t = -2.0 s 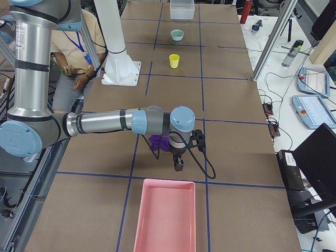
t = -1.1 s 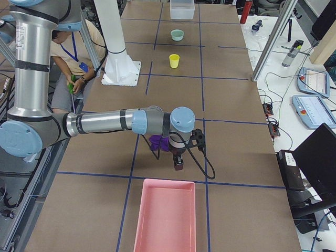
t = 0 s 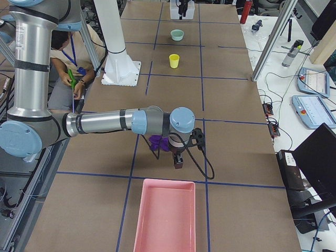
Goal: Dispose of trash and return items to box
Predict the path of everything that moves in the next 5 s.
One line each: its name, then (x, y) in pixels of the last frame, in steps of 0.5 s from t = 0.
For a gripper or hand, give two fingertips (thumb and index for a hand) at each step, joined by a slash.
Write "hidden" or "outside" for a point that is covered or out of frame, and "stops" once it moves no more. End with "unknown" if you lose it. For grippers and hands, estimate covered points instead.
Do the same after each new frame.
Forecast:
yellow cup: (174, 61) (174, 61) (174, 61) (174, 61) (174, 61) (177, 55) (180, 46) (184, 37) (187, 22) (190, 5) (189, 2)
hand on the right: (75, 90)/(75, 98) (73, 92)/(75, 100) (72, 94)/(76, 101) (74, 94)/(78, 101) (74, 93)/(78, 101) (75, 90)/(78, 98) (76, 85)/(79, 93) (77, 80)/(80, 88) (77, 77)/(79, 86) (78, 75)/(78, 86) (77, 71)/(76, 81)
robot's left gripper: (182, 23)/(179, 26) (173, 42)/(172, 46) (174, 49)/(173, 53) (173, 53)/(172, 58) (173, 55)/(172, 60) (173, 58)/(173, 62) (173, 56)/(173, 56) (183, 39)/(183, 40) (186, 19)/(186, 19) (190, 3)/(190, 3) outside

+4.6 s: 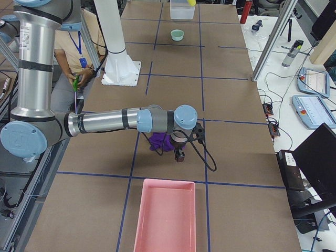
yellow cup: (191, 1) (188, 3) (186, 5) (183, 6) (182, 7) (182, 7) (182, 7) hidden hidden hidden hidden
purple cloth: (166, 140) (166, 140) (166, 140) (166, 140) (166, 140) (166, 140) (167, 139) (169, 135) (171, 139) (177, 169) (180, 202)
green-handled rod: (76, 90) (76, 87) (76, 84) (76, 81) (75, 82) (77, 87) (77, 89) (75, 82) stops
hand on the left: (76, 78)/(74, 85) (75, 75)/(74, 81) (74, 71)/(74, 78) (72, 68)/(74, 75) (71, 65)/(72, 72) outside outside outside (70, 62)/(69, 69) stops
hand on the right: (78, 75)/(78, 86) (77, 69)/(76, 80) (76, 64)/(74, 74) (74, 60)/(72, 70) (73, 61)/(71, 69) (76, 63)/(73, 70) (77, 63)/(74, 70) (74, 62)/(71, 69) (73, 62)/(69, 69) (73, 62)/(68, 67) (72, 62)/(67, 66)
robot's left gripper: outside outside (182, 6)/(182, 6) (186, 3)/(182, 6) (190, 1)/(187, 4) (188, 12)/(186, 14) (185, 20)/(184, 22) (181, 25)/(179, 29) (179, 28)/(177, 31) stops
robot's right gripper: (173, 142)/(177, 158) (172, 141)/(177, 158) (172, 141)/(176, 158) (172, 140)/(177, 156) (172, 129)/(175, 144) (166, 127)/(167, 140) (163, 137)/(164, 145) (166, 132)/(166, 133) (172, 124)/(172, 124) (174, 154)/(174, 154) (183, 198)/(183, 199)

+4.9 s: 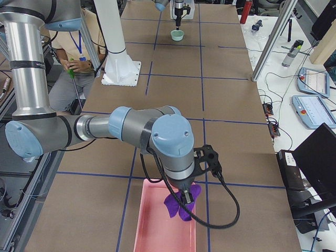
mint green bowl: (177, 35) (177, 35) (177, 35) (176, 36) (177, 31) (178, 21) (180, 11) (181, 5) (183, 1) (181, 1) (180, 2)
purple cloth: (182, 202) (173, 203) (165, 204) stops
robot's left gripper: (178, 29)/(177, 32) (178, 29)/(177, 33) (177, 33)/(175, 37) (176, 36)/(175, 38) (176, 36)/(176, 37) (178, 27)/(177, 27) (182, 11)/(181, 11) (186, 0)/(186, 0) outside outside outside/(181, 1)
robot's right gripper: (185, 190)/(185, 190) (169, 204)/(169, 205) (167, 187)/(168, 197) (174, 165)/(178, 184) (175, 154)/(179, 172) (176, 135)/(179, 152) (175, 131)/(177, 148) stops

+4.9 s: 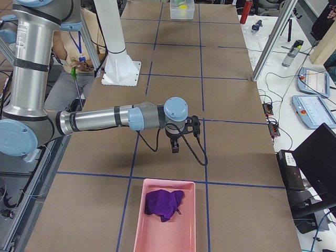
green-handled rod: (76, 85) (76, 85) (77, 85) (75, 85) (73, 86) (70, 87) (69, 87) stops
hand on the left: (73, 62)/(71, 67) (74, 62)/(72, 67) (74, 62)/(72, 68) (73, 66)/(71, 71) (69, 71)/(67, 76) (65, 76)/(64, 81) (64, 76)/(64, 81) (62, 77)/(63, 82) (62, 77)/(63, 82) (63, 78)/(64, 84) (64, 79)/(66, 85)
hand on the right: (75, 61)/(71, 66) (76, 62)/(72, 67) (76, 62)/(72, 67) (75, 63)/(71, 68) (72, 64)/(67, 70) (70, 65)/(64, 71) (68, 65)/(62, 72) (67, 65)/(61, 72) stops
robot's left gripper: outside outside outside outside outside/(183, 3) stops

